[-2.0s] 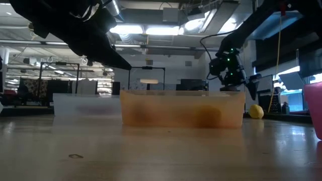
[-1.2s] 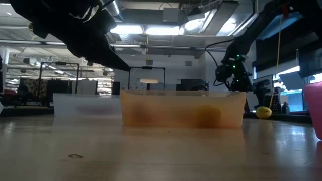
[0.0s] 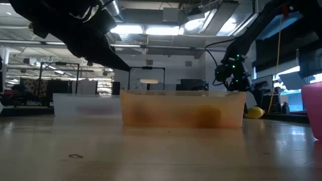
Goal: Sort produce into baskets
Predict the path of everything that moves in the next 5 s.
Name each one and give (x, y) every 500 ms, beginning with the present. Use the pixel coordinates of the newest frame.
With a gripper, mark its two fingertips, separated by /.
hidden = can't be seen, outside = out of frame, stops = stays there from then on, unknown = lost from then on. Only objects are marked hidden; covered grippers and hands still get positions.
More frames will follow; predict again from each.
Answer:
yellow lemon: (255, 113) (252, 111) (250, 108) (232, 94) (203, 72) (179, 59) (172, 80) (165, 102) (161, 115) stops
robot's left gripper: (130, 69)/(128, 68) (130, 69)/(128, 68) (130, 69)/(128, 68) (131, 67)/(129, 65) (129, 55)/(125, 47) (119, 46)/(112, 34) (120, 45)/(113, 37) (108, 37)/(98, 25) outside outside outside
robot's right gripper: (246, 113)/(259, 107) (245, 113)/(255, 109) (246, 112)/(253, 110) (233, 90)/(238, 89) (202, 61)/(205, 64) (176, 58)/(177, 63) (170, 90)/(172, 91) (168, 82)/(173, 86) (158, 58)/(162, 67) stops

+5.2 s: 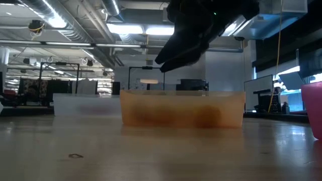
orange fruit: hidden hidden (25, 55) (76, 49) (128, 46) (134, 65) (137, 93) (145, 113) (149, 114) stops
robot's left gripper: outside outside (19, 71)/outside (108, 42)/(105, 36) (135, 45)/(137, 40) (144, 66)/(147, 63) (140, 77)/(144, 75) (139, 66)/(142, 63) (92, 54)/(86, 44) (25, 76)/(23, 74) outside
robot's right gripper: (156, 63)/(161, 72) (154, 62)/(159, 72) (168, 32)/(172, 44) (168, 36)/(172, 47) (169, 40)/(172, 51) stops

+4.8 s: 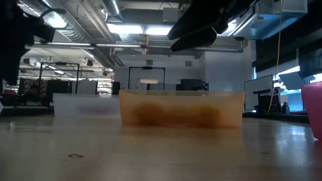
yellow lemon: hidden hidden hidden hidden hidden (1, 77) (69, 72) (132, 58) (149, 77) (166, 96) (182, 115)
robot's left gripper: (8, 81)/(11, 85) outside outside outside outside outside (82, 76)/(77, 76) (140, 60)/(142, 58) (161, 76)/(165, 76) (176, 82)/(181, 81) (176, 95)/(182, 94)

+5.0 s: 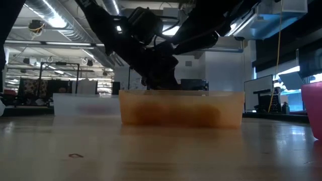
white garlic bulb: (0, 108) (0, 108) (0, 108) (0, 108) (0, 108) (0, 108) (0, 108) (0, 107) (1, 106) (29, 85) (73, 50)
robot's left gripper: (176, 95)/(182, 94) (162, 75)/(167, 74) (115, 58)/(114, 52) (59, 62)/(57, 58) (19, 77)/(20, 79) outside outside outside outside (29, 84)/(19, 87) (93, 33)/(86, 35)
robot's right gripper: (172, 43)/(174, 54) (173, 44)/(175, 55) (173, 44)/(175, 55) (172, 43)/(174, 54) (172, 42)/(174, 54) (171, 41)/(173, 53) (171, 42)/(174, 53) (171, 42)/(173, 53) (170, 40)/(173, 52) (171, 38)/(173, 50) (175, 13)/(177, 29)

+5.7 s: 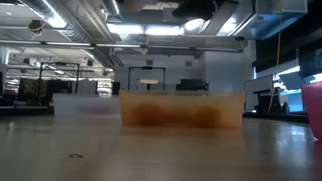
white garlic bulb: (136, 1) hidden hidden hidden hidden (172, 2) (221, 5) (304, 12) hidden hidden hidden
robot's left gripper: outside outside outside outside outside outside (120, 21)/(103, 20) (115, 28)/(99, 26) (117, 30)/(102, 29) (118, 32)/(104, 31) (118, 32)/(104, 31)
robot's right gripper: outside/(172, 15) outside outside outside outside outside outside outside outside outside outside

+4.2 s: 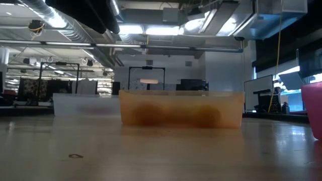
robot's left gripper: (118, 32)/(104, 31) (117, 32)/(104, 31) (118, 32)/(104, 31) (117, 32)/(106, 28) (73, 36)/(49, 14) outside outside outside outside outside outside
robot's right gripper: outside outside outside outside (302, 27)/(285, 33) (281, 54)/(269, 52) (278, 58)/(266, 54) stops

